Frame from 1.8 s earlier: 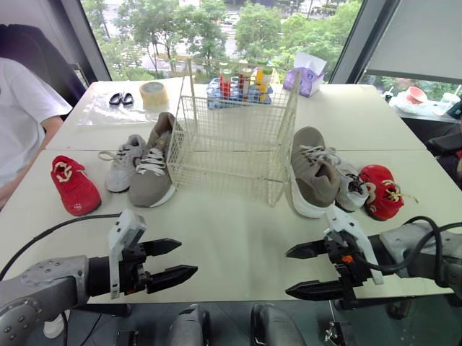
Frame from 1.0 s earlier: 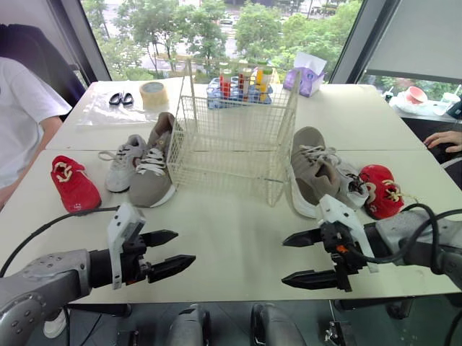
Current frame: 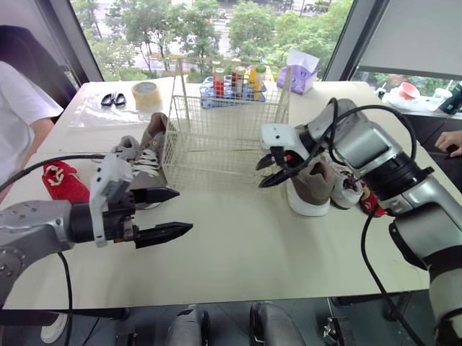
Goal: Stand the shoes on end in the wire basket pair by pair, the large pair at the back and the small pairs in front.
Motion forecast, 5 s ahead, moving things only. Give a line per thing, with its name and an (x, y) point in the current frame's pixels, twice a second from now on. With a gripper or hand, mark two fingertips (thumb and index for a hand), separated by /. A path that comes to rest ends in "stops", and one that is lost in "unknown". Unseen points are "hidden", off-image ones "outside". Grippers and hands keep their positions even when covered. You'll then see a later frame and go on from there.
large grey sneaker: (310, 170) (308, 170) (307, 169) (305, 169) (304, 169) (306, 170) (308, 170) (308, 170) (308, 170) (314, 151) (340, 101)
left gripper: (180, 193)/(193, 226) (183, 191)/(197, 222) (189, 186)/(204, 217) (208, 174)/(226, 200) (227, 162)/(247, 184) (220, 152)/(240, 169) (200, 150)/(220, 165) (204, 178)/(220, 200) (219, 208)/(232, 238) (218, 200)/(231, 229) (213, 181)/(226, 205)
right gripper: (256, 169)/(258, 186) (262, 178)/(262, 190) (275, 178)/(271, 185) (313, 142)/(298, 143) (351, 105)/(325, 102) (366, 90)/(334, 87) (364, 96)/(330, 95) (353, 130)/(320, 131) (326, 172)/(300, 173) (329, 154)/(313, 157) (355, 102)/(346, 108)
human hand on the right: (450, 155)/(440, 150) (439, 146)/(426, 144) (430, 139)/(414, 138) outside outside outside outside (423, 146)/(413, 140) (419, 144)/(410, 139) (419, 141)/(411, 136) (419, 139)/(411, 134)

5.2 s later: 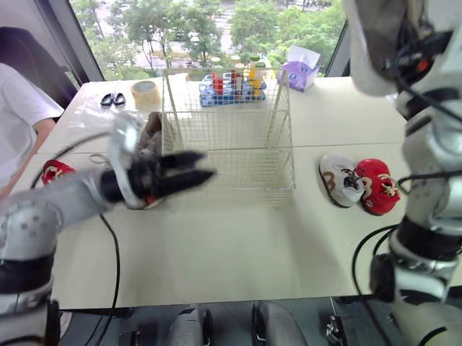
large grey sneaker: (381, 32) (224, 45) (204, 61) (198, 58) (190, 35) (187, 15) (204, 25) (220, 35) (253, 10) (268, 55) (256, 80)
left gripper: (206, 154)/(216, 172) (94, 19)/(96, 32) (136, 32)/(126, 42) (145, 56)/(133, 61) (140, 45)/(135, 50) (149, 30)/(146, 40) (167, 47)/(162, 55) (185, 63)/(177, 70) (165, 119)/(190, 125) (165, 143)/(197, 160) (156, 136)/(188, 152)
right gripper: (403, 25)/(392, 35) (283, 24)/(282, 47) (262, 45)/(265, 66) (276, 31)/(268, 69) (294, 9)/(273, 45) (277, 13)/(263, 8) (275, 7)/(261, 4) (273, 0)/(260, 0) (313, 4)/(301, 8) (290, 29)/(275, 48) (283, 59)/(270, 86)

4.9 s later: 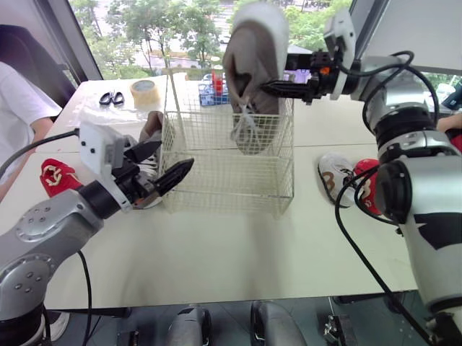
large grey sneaker: (256, 78) (256, 88) (257, 92) (258, 92) (261, 92) (268, 92) (267, 92) (266, 92) (268, 92) stops
large grey sneaker: (146, 164) (146, 164) (146, 164) (147, 161) (152, 157) (101, 47) (164, 38) (213, 36) (209, 63) (209, 86) (209, 92)
small white shoe: (116, 165) (116, 165) (116, 165) (116, 165) (121, 163) (130, 158) stops
small red shoe: (376, 187) (376, 187) (376, 187) (376, 187) (378, 190) (385, 192) stops
left gripper: (162, 141)/(194, 159) (132, 117)/(165, 127) (132, 116)/(155, 122) (154, 136)/(162, 142) (155, 136)/(160, 141) (81, 13)/(88, 17) (148, 6)/(155, 8) (200, 6)/(209, 9) (191, 39)/(208, 52) (175, 72)/(211, 91) (162, 102)/(194, 118)
right gripper: (273, 60)/(261, 86) (323, 55)/(308, 83) (309, 99)/(296, 134) (266, 154)/(255, 193) (265, 146)/(250, 187) (282, 120)/(263, 156) (290, 114)/(270, 148) (296, 109)/(274, 141) (293, 111)/(272, 142) (302, 110)/(278, 138) (346, 110)/(313, 123)
human hand on the right: outside (423, 141)/(415, 135) (424, 141)/(416, 135) (424, 141)/(417, 135) (427, 143)/(419, 138) outside outside outside outside outside (429, 148)/(421, 144)

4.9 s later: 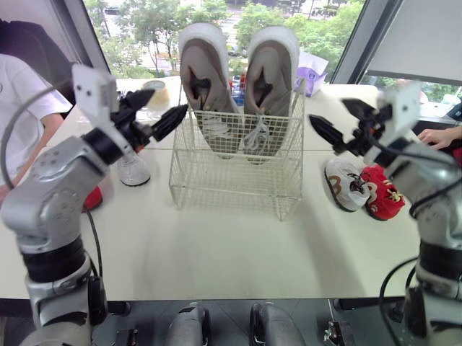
large grey sneaker: (270, 94) (267, 97) (265, 99) (265, 99) (263, 94) (261, 92) (261, 92) (261, 92) stops
large grey sneaker: (209, 92) (208, 94) (206, 96) (206, 96) (202, 92) (199, 89) stops
small white shoe: (346, 185) (344, 185) (343, 185) (343, 184) hidden hidden (233, 32) (216, 40) (214, 26) (213, 13) (214, 16)
left gripper: (154, 89)/(188, 105) (193, 152)/(221, 168) (223, 200)/(248, 216) (219, 197)/(243, 214) (168, 100)/(178, 113) (139, 25)/(144, 35) (158, 10)/(162, 21) (184, 20)/(176, 34) (181, 12)/(176, 26) (178, 4)/(176, 18) (180, 6)/(178, 21)
right gripper: (342, 100)/(309, 115) (361, 149)/(329, 155) (370, 189)/(341, 190) (354, 187)/(334, 190) (368, 70)/(352, 71) (334, 7)/(319, 19) (268, 28)/(248, 59) (267, 36)/(245, 62) (275, 18)/(254, 31) (283, 0)/(263, 0) (269, 0)/(254, 0)
human hand on the right: (430, 148)/(421, 143) (427, 149)/(419, 145) (425, 149)/(418, 146) (425, 149)/(418, 146) (426, 144)/(418, 139) (426, 141)/(419, 136) outside outside outside (420, 141)/(413, 136) (422, 142)/(414, 137)

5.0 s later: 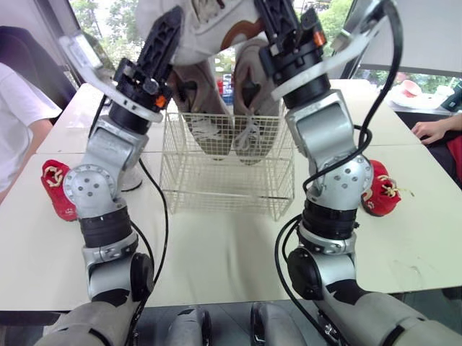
white wire basket: (228, 149) (231, 149) (231, 149) (231, 149) (231, 149) (231, 149) (234, 148) stops
large grey sneaker: (258, 94) (262, 92) (260, 93) (260, 93) (260, 93) (262, 93) (266, 91) (268, 92) stops
large grey sneaker: (196, 92) (200, 91) (198, 92) (198, 92) (198, 92) (200, 91) (202, 89) (204, 89) stops
small white shoe: (214, 16) (263, 0) (293, 103) (274, 141) (271, 147) (272, 149) (274, 148) stops
small white shoe: (123, 163) (123, 163) (123, 163) (123, 163) (123, 163) (125, 162) (127, 161) (132, 119) (138, 68) (171, 61) (210, 100)
left gripper: (180, 6)/(178, 21) (196, 136)/(222, 146) (186, 159)/(214, 173) (184, 157)/(212, 170) (169, 155)/(196, 166) (107, 120)/(119, 126) (111, 135)/(119, 144) (114, 90)/(122, 102) (111, 27)/(121, 40) (149, 33)/(159, 33) (196, 87)/(206, 82)
right gripper: (269, 0)/(254, 0) (328, 0)/(316, 0) (312, 72)/(300, 96) (276, 110)/(270, 134) (293, 94)/(287, 130) (276, 121)/(280, 167) (272, 148)/(278, 196) (279, 145)/(280, 188) (288, 135)/(283, 171) (290, 130)/(283, 162) (293, 130)/(284, 160)

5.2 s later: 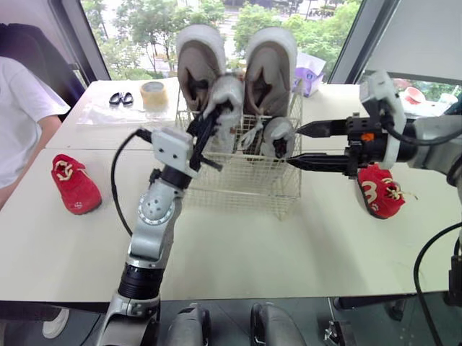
white wire basket: (238, 148) (238, 148) (239, 148) (239, 148) (234, 150) (231, 150) (229, 150) (225, 150) (228, 149) stops
large grey sneaker: (269, 94) (271, 94) (272, 94) (272, 94) (265, 96) (261, 96) (258, 96) (254, 95) (258, 94) stops
large grey sneaker: (207, 91) (208, 91) (208, 91) (208, 91) (202, 93) (198, 94) (195, 94) (191, 94) (195, 93) stops
small white shoe: (277, 149) (278, 149) (278, 149) (278, 149) (273, 150) (270, 150) (268, 150) (265, 150) (269, 149) stops
small white shoe: (222, 119) (224, 130) (225, 141) (226, 150) (222, 151) (219, 151) (217, 152) (216, 154) (220, 154) stops
small red shoe: (381, 191) (382, 191) (383, 192) (382, 191) (378, 189) (376, 188) (374, 185) (387, 37) (298, 27) (242, 54) (238, 46)
left gripper: (211, 108)/(221, 107) (203, 125)/(218, 132) (196, 142)/(215, 157) (194, 159)/(215, 181) (213, 177)/(229, 203) (212, 181)/(226, 207) (205, 183)/(223, 210) (170, 68)/(176, 79) (154, 20)/(155, 37) (176, 25)/(169, 42) (185, 26)/(175, 41)
right gripper: (295, 130)/(286, 161) (330, 135)/(313, 157) (364, 139)/(341, 154) (393, 152)/(363, 158) (399, 200)/(363, 195) (401, 205)/(372, 197) (389, 191)/(374, 189) (396, 37)/(384, 37) (316, 25)/(302, 36) (268, 37)/(251, 66) (275, 10)/(247, 83)
human hand on the right: outside outside outside (429, 147)/(421, 142) (425, 146)/(417, 141) (423, 144)/(415, 139) (419, 143)/(412, 139) (419, 142)/(411, 136) outside outside outside

